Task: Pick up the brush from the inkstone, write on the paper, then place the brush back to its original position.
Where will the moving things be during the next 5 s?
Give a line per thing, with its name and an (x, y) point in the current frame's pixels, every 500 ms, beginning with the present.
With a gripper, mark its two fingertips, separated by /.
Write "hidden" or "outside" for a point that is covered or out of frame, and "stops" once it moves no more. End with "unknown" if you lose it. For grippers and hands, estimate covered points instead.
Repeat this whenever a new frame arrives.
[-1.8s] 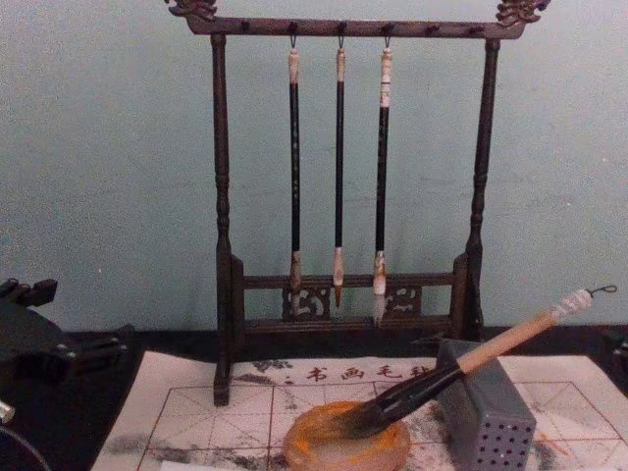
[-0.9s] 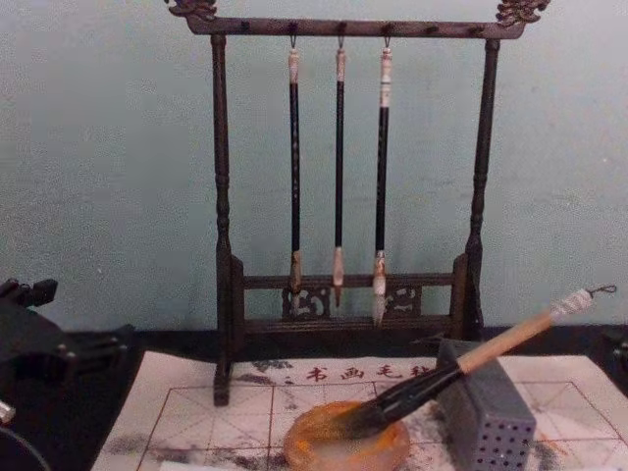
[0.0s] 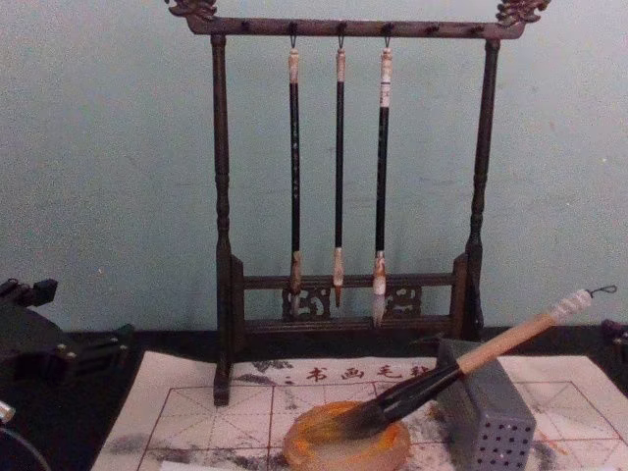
robot's right gripper: (610, 326)/outside (596, 321)/outside (577, 286)/(626, 312) (548, 287)/(587, 326) (530, 278)/(558, 326) (534, 270)/(555, 324) (530, 277)/(551, 332) (529, 278)/(549, 334) (530, 277)/(550, 333) (530, 277)/(550, 334) (531, 283)/(547, 327)

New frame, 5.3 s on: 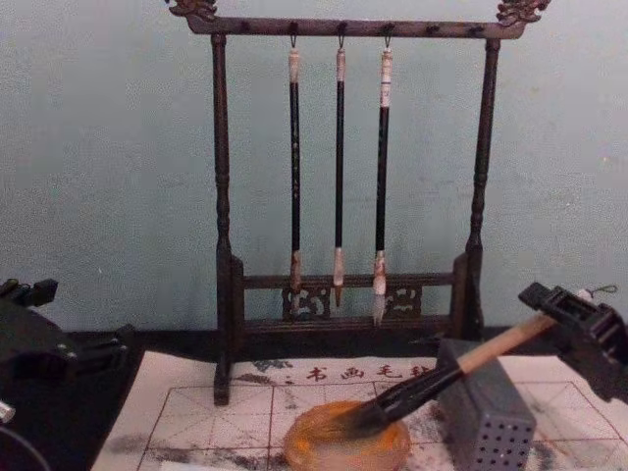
large wooden-handled calligraphy brush: (442, 376) (440, 373) (444, 366) (452, 354) (460, 343) (476, 360) (489, 393) (507, 427) (506, 449) (500, 465) (487, 469)
robot's right gripper: (534, 291)/(544, 320) (539, 302)/(544, 313) (539, 302)/(544, 313) (543, 290)/(546, 301) (563, 267)/(566, 278) (584, 265)/(585, 276) (590, 279)/(591, 289) (599, 304)/(599, 313) (594, 327)/(594, 335) (580, 333)/(581, 340) (564, 334)/(565, 341)

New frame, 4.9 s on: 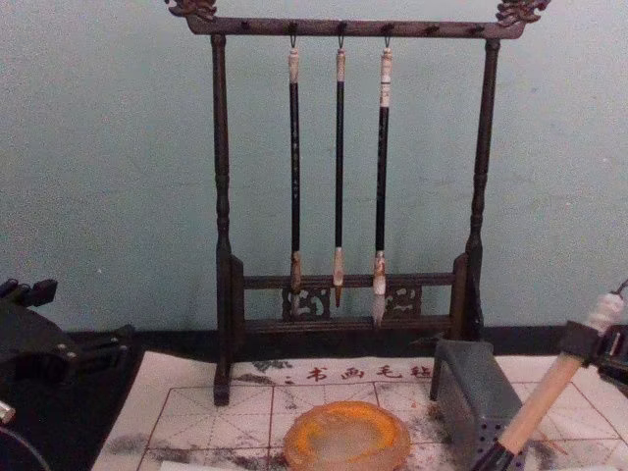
large wooden-handled calligraphy brush: (489, 469) (482, 469) (493, 465) (504, 461) (514, 454) (517, 432) (519, 411) (504, 387) (484, 362) (460, 354) (434, 358)
robot's right gripper: (567, 333)/(568, 340) (555, 335)/(556, 341) (560, 338)/(562, 344) (577, 336)/(579, 342) (593, 332)/(595, 339) (605, 326)/(608, 333) (616, 290)/(617, 299) (610, 286)/(611, 295) (589, 261)/(592, 270) (545, 263)/(550, 272) (518, 273)/(524, 282)

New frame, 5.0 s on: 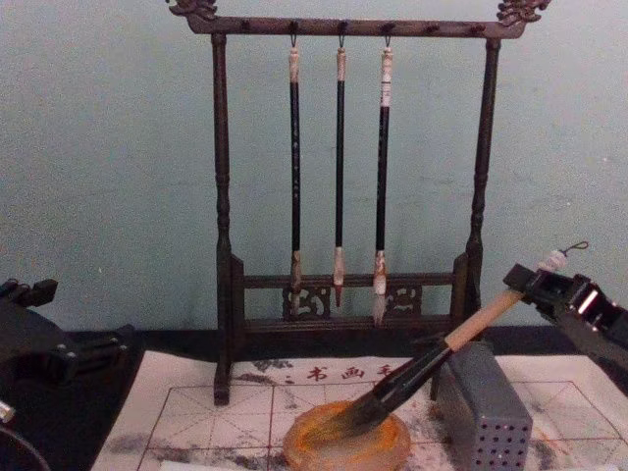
large wooden-handled calligraphy brush: (434, 358) (432, 361) (432, 365) (431, 369) (431, 373) stops
robot's right gripper: (518, 273)/(524, 282) (514, 281)/(520, 290) (518, 292)/(524, 301) (521, 302)/(527, 311) (522, 305)/(528, 314) (522, 305)/(528, 314) (514, 297)/(529, 320) (509, 286)/(537, 329) (510, 283)/(540, 328) (531, 297)/(569, 331) (565, 348)/(622, 347)

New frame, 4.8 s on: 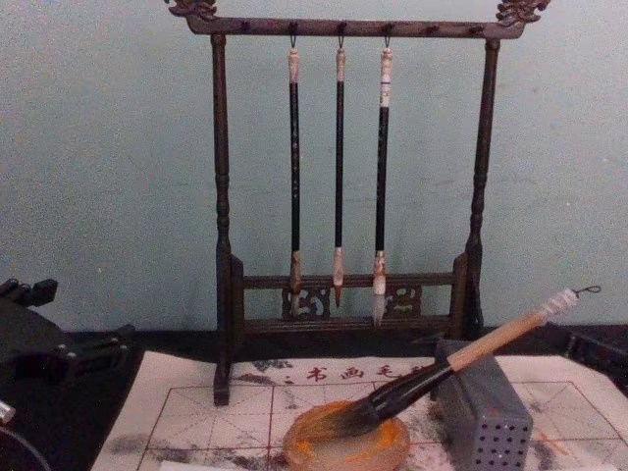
robot's right gripper: (550, 330)/(599, 342) (573, 347)/outside (572, 346)/outside stops

